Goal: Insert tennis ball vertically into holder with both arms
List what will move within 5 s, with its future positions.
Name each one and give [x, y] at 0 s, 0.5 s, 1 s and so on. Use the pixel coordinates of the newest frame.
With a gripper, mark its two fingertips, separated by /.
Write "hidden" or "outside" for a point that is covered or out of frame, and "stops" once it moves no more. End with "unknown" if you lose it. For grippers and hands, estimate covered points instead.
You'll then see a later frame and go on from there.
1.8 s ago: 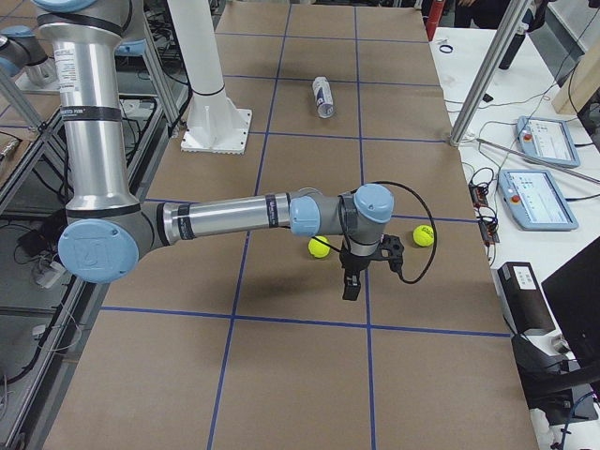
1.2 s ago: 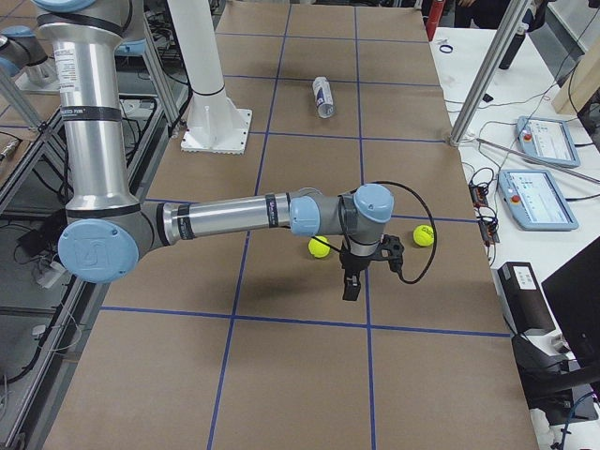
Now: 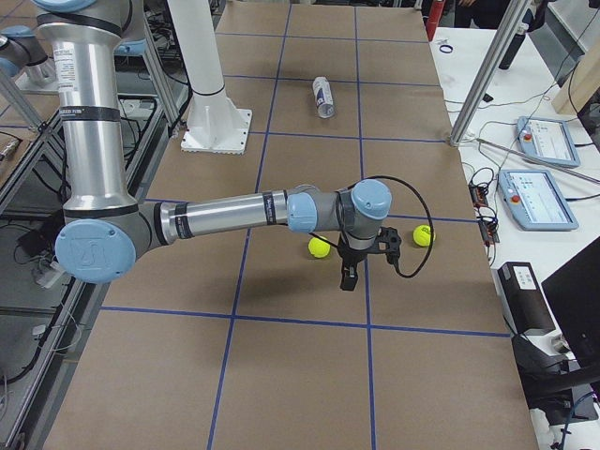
robot's left gripper: outside outside/[340, 0] outside/[342, 1] [356, 4]/[348, 10] [362, 27]/[347, 31] [350, 63]/[332, 64] [343, 82]/[324, 83] [335, 98]/[315, 100] [336, 102]/[316, 103] stops

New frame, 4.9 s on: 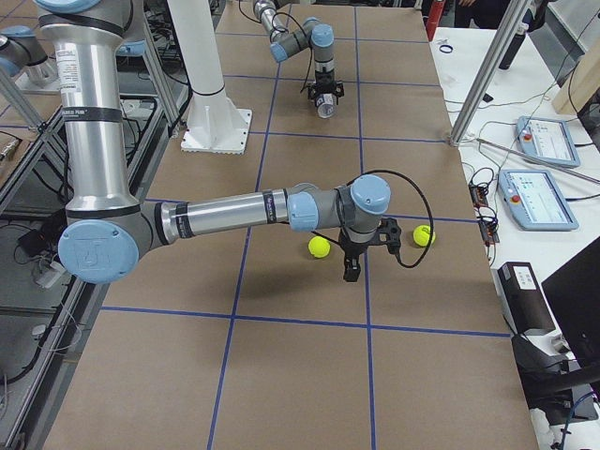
clear tennis ball can: [323, 97] [323, 97] [323, 97] [323, 97] [323, 97] [327, 97] [331, 97] [336, 98] [337, 106] stops
robot's left gripper: [336, 105]/[316, 107] [335, 107]/[315, 108] [334, 109]/[315, 110] [334, 110]/[315, 112] [333, 112]/[316, 113] [333, 109]/[317, 111] [341, 99]/[324, 104] [354, 90]/[338, 97] [353, 94]/[338, 101] [352, 91]/[337, 97] [349, 88]/[334, 95]
robot's right gripper: [345, 248]/[347, 277] [344, 248]/[347, 277] [344, 248]/[347, 277] [344, 248]/[346, 277] [343, 247]/[346, 275] [343, 246]/[346, 275] [343, 241]/[347, 270] [342, 235]/[349, 262] [340, 230]/[349, 256] [336, 228]/[346, 253] [330, 227]/[341, 252]

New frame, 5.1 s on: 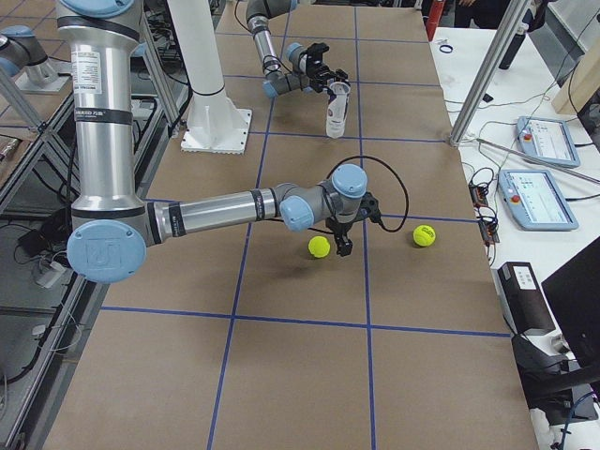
yellow tennis ball: [319, 247] [319, 247] [319, 247] [319, 247] [321, 240] [331, 195] [341, 151] [348, 110] [343, 97] [338, 90] [335, 89]
robot's left gripper: [349, 89]/[334, 95] [347, 92]/[332, 99] [347, 93]/[331, 99] [346, 93]/[331, 100] [346, 93]/[331, 100] [342, 97]/[327, 104] stops
robot's right gripper: [329, 227]/[339, 252] [316, 235]/[325, 259] [312, 234]/[321, 257] [315, 237]/[324, 258] [318, 239]/[324, 255] [332, 201]/[336, 217] [352, 139]/[352, 155] [350, 101]/[347, 117] [346, 86]/[342, 102] [339, 84]/[335, 99] [337, 83]/[334, 99]

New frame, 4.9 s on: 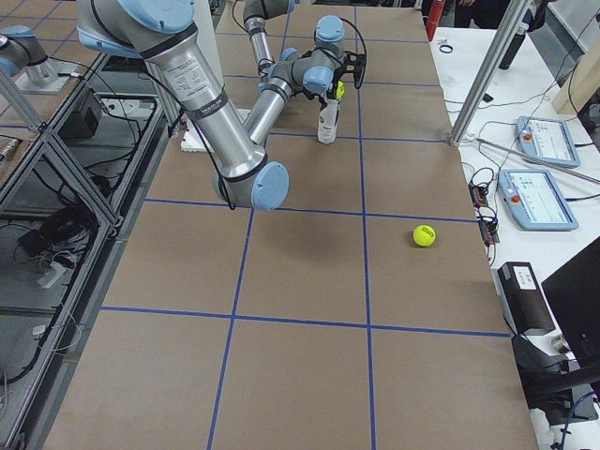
yellow tennis ball: [335, 89] [334, 91] [333, 93] [330, 110] [328, 127] [327, 134] stops
yellow tennis ball: [424, 235] [424, 235] [424, 235] [424, 235] [424, 235] [424, 235] [424, 235] [424, 235] [424, 236] [424, 236] [419, 222]
robot's right gripper: [337, 83]/[334, 99] [335, 84]/[332, 99] [336, 84]/[332, 101] [337, 82]/[332, 102] [341, 88]/[336, 109] [369, 137]/[367, 157] [409, 200]/[411, 220] [425, 218]/[423, 238] [423, 224]/[420, 243] [423, 228]/[421, 248] [424, 231]/[423, 245]

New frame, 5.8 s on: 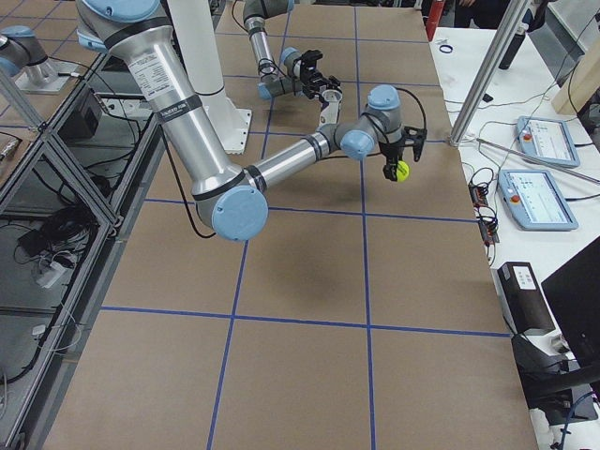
yellow tennis ball: [398, 172] [371, 134] [345, 96] [339, 85] [338, 84] [337, 85] [335, 87] [333, 90] [333, 94] stops
robot's right gripper: [398, 164]/[393, 179] [360, 113]/[353, 127] [343, 87]/[336, 101] [340, 79]/[334, 92] [340, 80]/[333, 93] [339, 81]/[332, 95] [337, 82]/[331, 96] [335, 83]/[327, 98] stops

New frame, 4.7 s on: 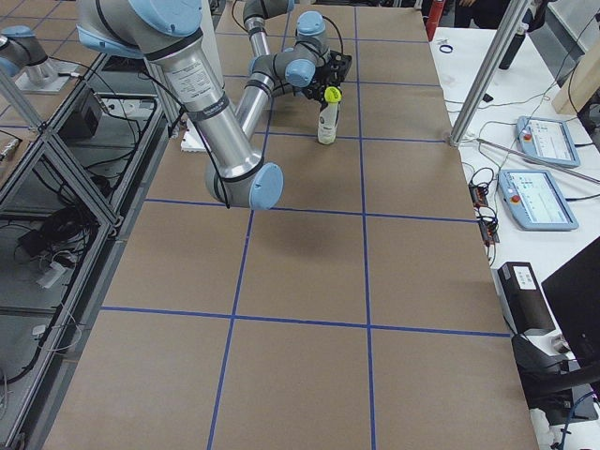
yellow tennis ball: [333, 95] [332, 95] [331, 96] [329, 97] [328, 104] [328, 112] [327, 120] hidden hidden hidden hidden
robot's left gripper: [341, 96]/[323, 102] [341, 94]/[322, 102] [340, 91]/[321, 98] [339, 89]/[321, 96] [339, 88]/[321, 95] [339, 88]/[320, 95] [335, 76]/[317, 82] [335, 56]/[318, 61] [358, 39]/[349, 45] [379, 25]/[375, 33] [370, 17]/[370, 24]
robot's right gripper: [333, 82]/[324, 102] [333, 82]/[324, 101] [333, 81]/[324, 100] [335, 73]/[327, 94] [341, 74]/[332, 94] [340, 74]/[332, 94] [348, 80]/[338, 101] [355, 96]/[346, 118] [366, 133]/[360, 155] [378, 173]/[378, 196] [377, 201]/[380, 225]

